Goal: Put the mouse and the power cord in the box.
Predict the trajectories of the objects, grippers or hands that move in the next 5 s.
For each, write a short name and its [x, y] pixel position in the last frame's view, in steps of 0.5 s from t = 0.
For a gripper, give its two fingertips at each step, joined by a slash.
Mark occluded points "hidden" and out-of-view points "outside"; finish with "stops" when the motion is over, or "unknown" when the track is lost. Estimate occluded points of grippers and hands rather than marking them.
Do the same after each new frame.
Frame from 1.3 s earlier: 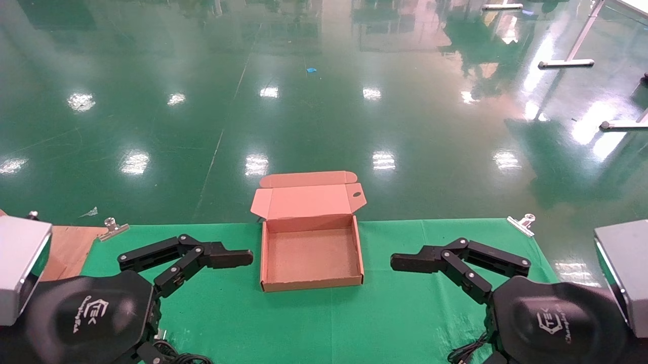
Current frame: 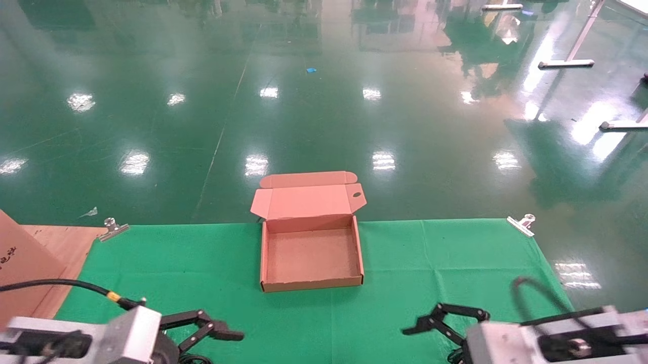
black bundled power cord: [178, 360] [178, 360] [178, 360] [191, 356] [195, 355] [196, 356] [197, 358] [215, 308] [232, 258] [258, 159] [264, 180]
black wired mouse: hidden [539, 359] [539, 359] [539, 359] [539, 359] [538, 359] [538, 358] [459, 296] [380, 235] [371, 226] [375, 227]
robot's left gripper: outside/[231, 337] outside/[202, 338] outside/[209, 338] outside/[198, 323] outside/[193, 330] outside/[195, 341] outside/[193, 354] [199, 352]/[202, 342] [225, 254]/[228, 245] [243, 176]/[244, 167] [259, 184]/[260, 175]
robot's right gripper: outside/[417, 349] outside/[466, 332] outside/[462, 333] outside/[459, 327] [480, 350]/[460, 314] [477, 349]/[463, 324] [473, 343]/[468, 333] [455, 328]/[453, 324] [401, 245]/[400, 242] [362, 211]/[361, 208] [362, 202]/[360, 199]

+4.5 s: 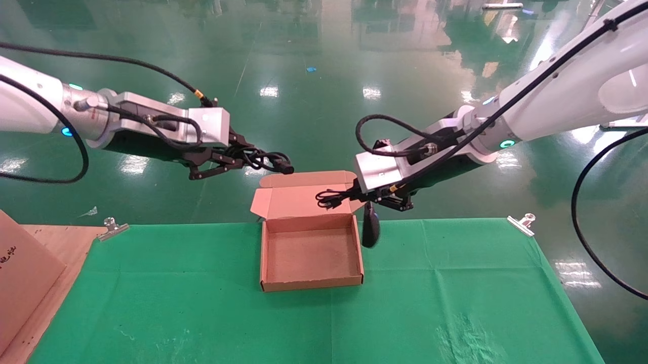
black bundled power cord: [258, 159] [264, 180] [290, 202] [311, 222] [314, 232] [322, 252] [327, 265] stops
black wired mouse: [371, 226] [375, 227] [393, 234] [410, 238] [410, 232] [357, 224] [327, 231] [329, 246] hidden [330, 239] [331, 240]
robot's left gripper: [243, 176]/[244, 167] [259, 184]/[260, 175] [285, 186]/[285, 179] [309, 221]/[308, 214] [311, 222]/[309, 212] [294, 210]/[286, 188] [237, 200]/[220, 161] [216, 203]/[197, 161] [216, 203]/[198, 161] [220, 205]/[202, 162] [234, 216]/[215, 169]
robot's right gripper: [362, 211]/[361, 208] [362, 202]/[360, 199] [383, 213]/[382, 210] [404, 221]/[403, 218] [395, 217]/[394, 214] [354, 208]/[353, 205] [315, 225]/[314, 222] [315, 259]/[314, 256] [317, 261]/[314, 254] [314, 278]/[309, 257] [307, 305]/[309, 264]

